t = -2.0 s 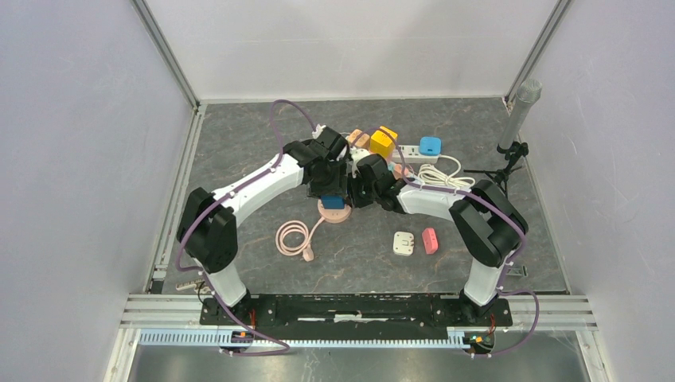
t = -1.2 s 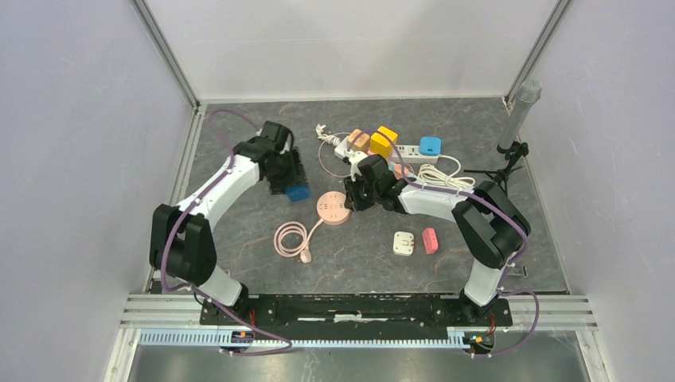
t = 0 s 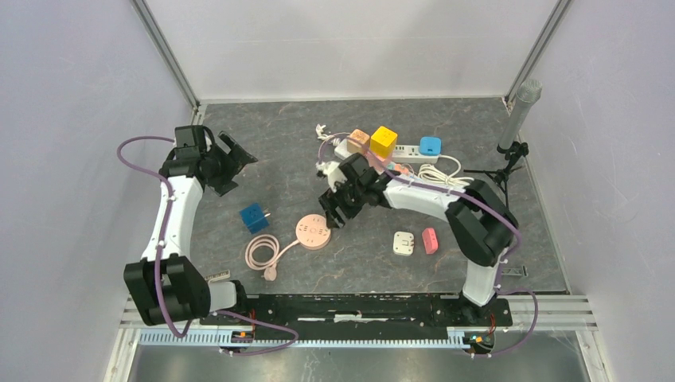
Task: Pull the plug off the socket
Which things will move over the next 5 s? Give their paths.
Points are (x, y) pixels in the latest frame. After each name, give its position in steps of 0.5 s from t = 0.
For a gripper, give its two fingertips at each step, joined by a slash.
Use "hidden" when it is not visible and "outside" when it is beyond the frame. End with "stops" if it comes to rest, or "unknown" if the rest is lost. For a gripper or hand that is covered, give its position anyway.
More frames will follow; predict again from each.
white power strip with coloured sockets: (381, 170) (381, 170) (381, 170) (380, 170) (374, 176) (354, 188) stops
yellow cube plug: (384, 141) (384, 141) (384, 141) (384, 142) (378, 147) (358, 159) stops
tan cube plug: (359, 142) (359, 142) (359, 142) (359, 142) (363, 140) (346, 151) stops
pink cube plug: (377, 158) (377, 158) (377, 158) (376, 158) (373, 161) (353, 172) stops
small pink charger with cable: (401, 171) (401, 171) (401, 171) (400, 171) (387, 182) (364, 197) stops
robot's left gripper: (237, 182)/(255, 160) (250, 175)/(267, 155) (254, 177)/(270, 156) (255, 178)/(272, 158) (259, 183)/(275, 163) (267, 186)/(285, 168) (294, 191)/(313, 175) (318, 181)/(334, 167) (335, 177)/(346, 168) (343, 176)/(349, 171) (344, 176)/(348, 173)
robot's right gripper: (329, 225)/(342, 210) (392, 149)/(416, 138) (398, 170)/(413, 163) (396, 173)/(404, 170) (383, 184)/(391, 182) (358, 201)/(366, 198) (354, 195)/(373, 187) (350, 161)/(373, 153) (351, 163)/(368, 157) stops

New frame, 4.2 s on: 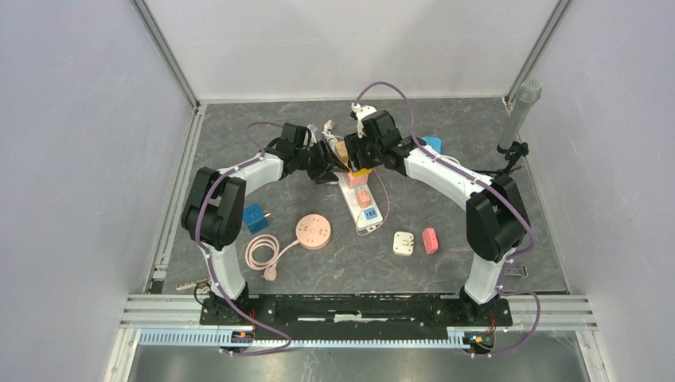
yellow cube plug: (360, 163) (360, 163) (360, 163) (360, 163) (361, 163) (361, 163) (361, 163) (361, 163) (362, 163) (359, 156) (390, 176)
robot's right gripper: (351, 163)/(368, 157) (350, 164)/(369, 157) (351, 164)/(368, 158) (350, 164)/(367, 158) (352, 163)/(369, 158) (351, 165)/(367, 158) (350, 166)/(367, 158) (351, 165)/(368, 158) (352, 165)/(368, 158) (349, 143)/(367, 135) (373, 126)/(392, 122)

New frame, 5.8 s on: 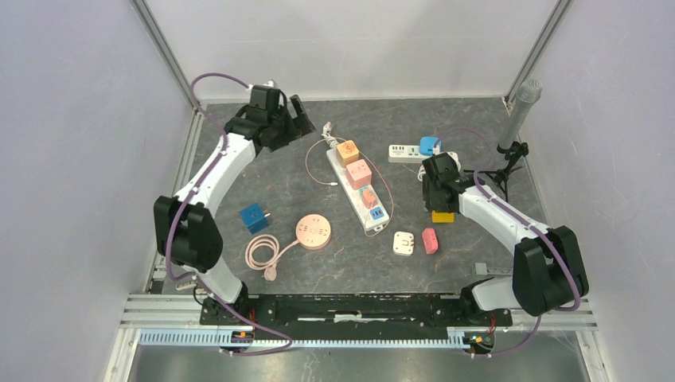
yellow cube plug: (443, 211) (453, 215) (439, 206) (423, 196) hidden hidden hidden hidden hidden hidden (422, 194)
robot's left gripper: (289, 141)/(313, 128) (251, 143)/(274, 125) (267, 144)/(288, 127) (311, 164)/(332, 151) (326, 180)/(346, 169) (334, 181)/(353, 170) (341, 184)/(355, 176) stops
robot's right gripper: (432, 208)/(452, 207) (443, 213)/(466, 213) (416, 194)/(445, 192) (371, 190)/(393, 182) (363, 196)/(377, 189) (366, 201)/(373, 197) (364, 201)/(371, 198) (363, 202)/(369, 198) (363, 201)/(370, 197) (361, 193)/(368, 190) (374, 175)/(382, 172)

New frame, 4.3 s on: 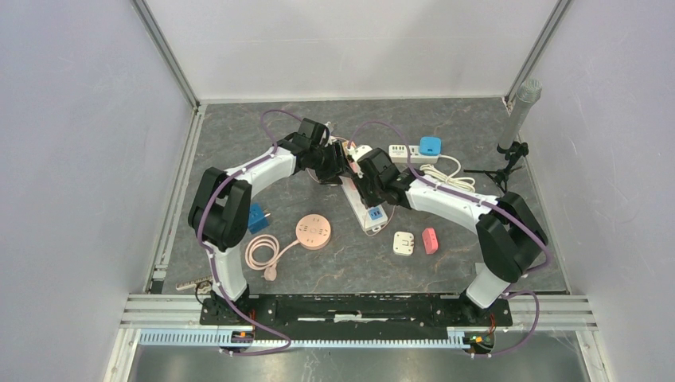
small pink charger with cable: (368, 198) (369, 188) hidden hidden (440, 216) (441, 218) (437, 218) stops
robot's left gripper: (341, 183)/(354, 177) (341, 183)/(353, 177) (336, 184)/(355, 177) (331, 184)/(355, 177) (323, 173)/(348, 167) (310, 169)/(335, 163) (306, 168)/(331, 161) (305, 166)/(330, 158) (306, 170)/(329, 159) (309, 175)/(331, 161) (320, 176)/(339, 160)
robot's right gripper: (364, 199)/(370, 195) (361, 185)/(367, 181) (390, 176)/(398, 174) (402, 203)/(409, 200) (432, 214)/(441, 213) (429, 213)/(451, 212) (412, 193)/(436, 191) (375, 185)/(398, 179) (348, 177)/(372, 168) (351, 180)/(368, 174) (352, 192)/(369, 185)

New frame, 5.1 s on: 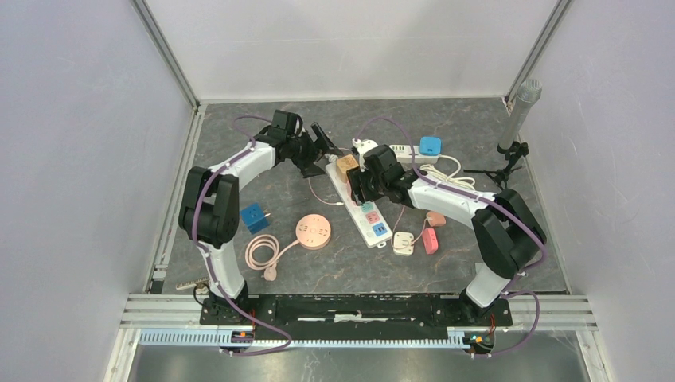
pink cube plug: (359, 189) (359, 190) (360, 193) (360, 194) (360, 194) (360, 194) (360, 194) (360, 193) (366, 175) (379, 174) (381, 188)
robot's left gripper: (326, 171)/(342, 154) (333, 176)/(346, 162) (334, 175)/(343, 165) (332, 177)/(342, 167) (333, 176)/(342, 168) (333, 176)/(342, 168) (332, 176)/(341, 168) (332, 176)/(341, 168) (331, 175)/(341, 168) (320, 163)/(341, 151) (278, 135)/(306, 126)
robot's right gripper: (353, 197)/(369, 189) (348, 193)/(367, 184) (350, 192)/(365, 184) (349, 193)/(365, 185) (348, 194)/(363, 185) (348, 195)/(363, 186) (349, 195)/(364, 185) (350, 192)/(366, 183) (354, 176)/(370, 167) (378, 172)/(394, 168) (371, 186)/(388, 183)

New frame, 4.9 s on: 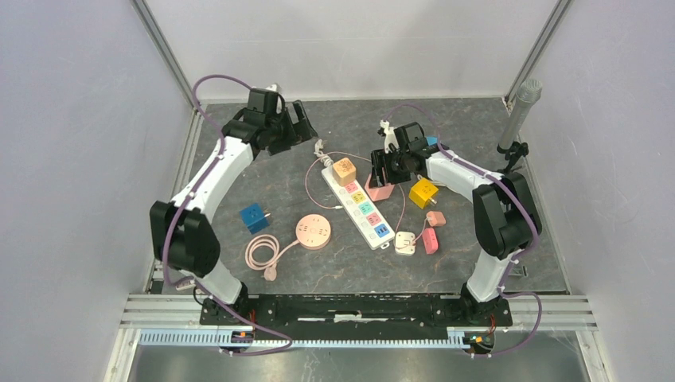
robot's left gripper: (291, 146)/(317, 135) (272, 137)/(300, 130) (305, 136)/(329, 135) (322, 157)/(345, 158) (331, 162)/(349, 169) (335, 164)/(350, 175) (337, 165)/(350, 175) (337, 165)/(351, 176) (338, 166)/(350, 175) (339, 167)/(351, 176) (331, 169)/(344, 176)
robot's right gripper: (371, 185)/(386, 182) (372, 181)/(394, 177) (376, 170)/(399, 165) (371, 202)/(387, 196) (370, 216)/(383, 208) (370, 216)/(383, 208) (370, 216)/(383, 208) (370, 216)/(383, 208) (371, 216)/(378, 211) stops

